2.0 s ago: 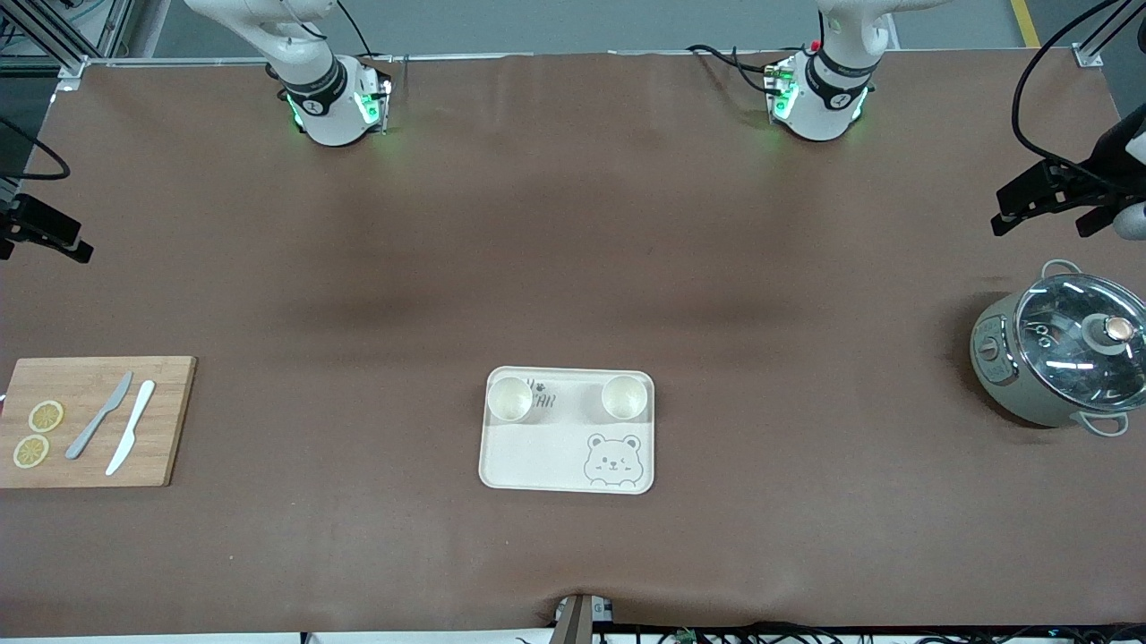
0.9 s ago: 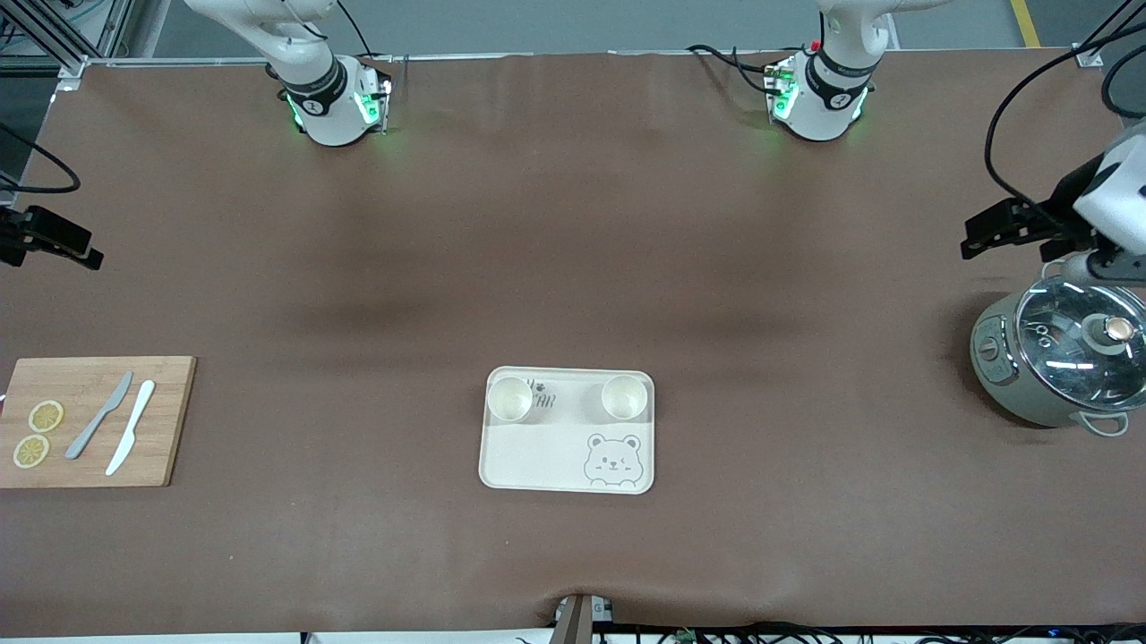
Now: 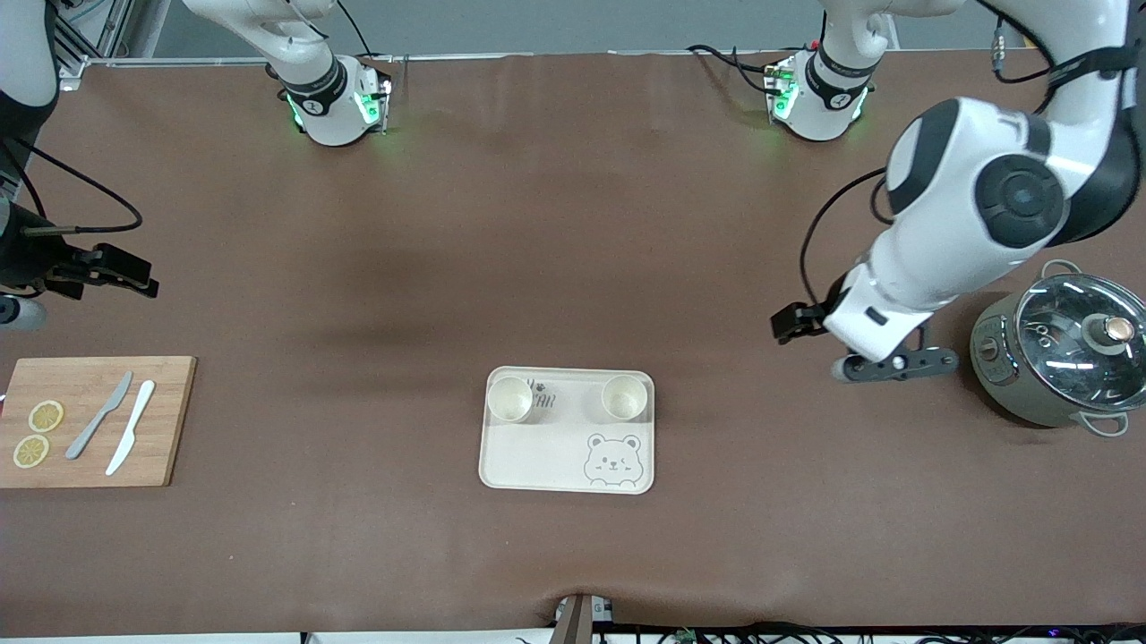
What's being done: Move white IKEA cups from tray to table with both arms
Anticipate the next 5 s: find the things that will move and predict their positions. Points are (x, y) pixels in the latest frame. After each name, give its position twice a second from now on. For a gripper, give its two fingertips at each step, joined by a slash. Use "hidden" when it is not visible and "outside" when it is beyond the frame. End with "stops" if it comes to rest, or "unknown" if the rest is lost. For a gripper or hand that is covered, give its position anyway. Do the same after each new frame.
white cup: (510, 399) (510, 399) (510, 399) (510, 399) (510, 399) (510, 399) (510, 399) (510, 399) (510, 399) (506, 403) (448, 399)
white cup: (623, 397) (623, 397) (623, 397) (623, 397) (623, 397) (623, 397) (622, 404) (650, 408) (722, 389) (787, 364) (818, 351)
robot's left gripper: (784, 338)/(846, 333) (687, 376)/(743, 364) (641, 401)/(691, 389) (618, 391)/(667, 384) (619, 396)/(656, 391) (636, 397)/(638, 397) (634, 405)/(636, 404) (658, 411)/(660, 410) (742, 390)/(744, 390) (820, 354)/(822, 353) (823, 346)/(825, 345)
robot's right gripper: (84, 293)/(153, 291) (115, 318)/(178, 317) (117, 324)/(177, 325) (128, 327)/(188, 334) (219, 383)/(275, 388) (334, 390)/(380, 404) (403, 374)/(445, 398) (473, 365)/(512, 391) (490, 375)/(513, 390) (502, 385)/(503, 386) (439, 388)/(440, 388)

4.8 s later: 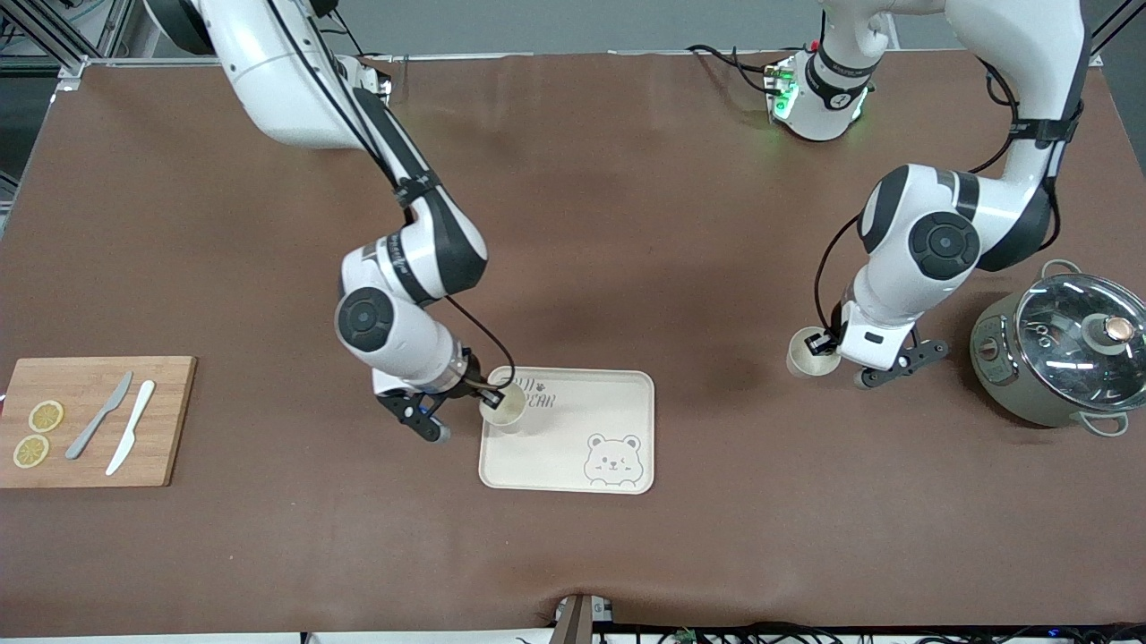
white cup: (503, 406) (389, 391) (275, 375) (238, 361) (246, 355) stops
robot's left gripper: (826, 350)/(828, 349) (829, 343)/(830, 343) (857, 341)/(859, 340) (838, 350)/(841, 349) (830, 362)/(864, 351) (869, 341)/(922, 326) (923, 310)/(986, 294) (986, 281)/(1057, 262) (1032, 252)/(1109, 231) (1012, 220)/(1087, 202) (989, 189)/(1063, 175)
robot's right gripper: (491, 393)/(492, 394) (379, 388)/(380, 388) (232, 368)/(233, 368) (209, 358)/(210, 358) (223, 352)/(224, 352) (206, 354)/(237, 352) (143, 337)/(193, 332) (59, 344)/(124, 333) (5, 298)/(79, 287) (25, 244)/(97, 240) outside/(75, 234)

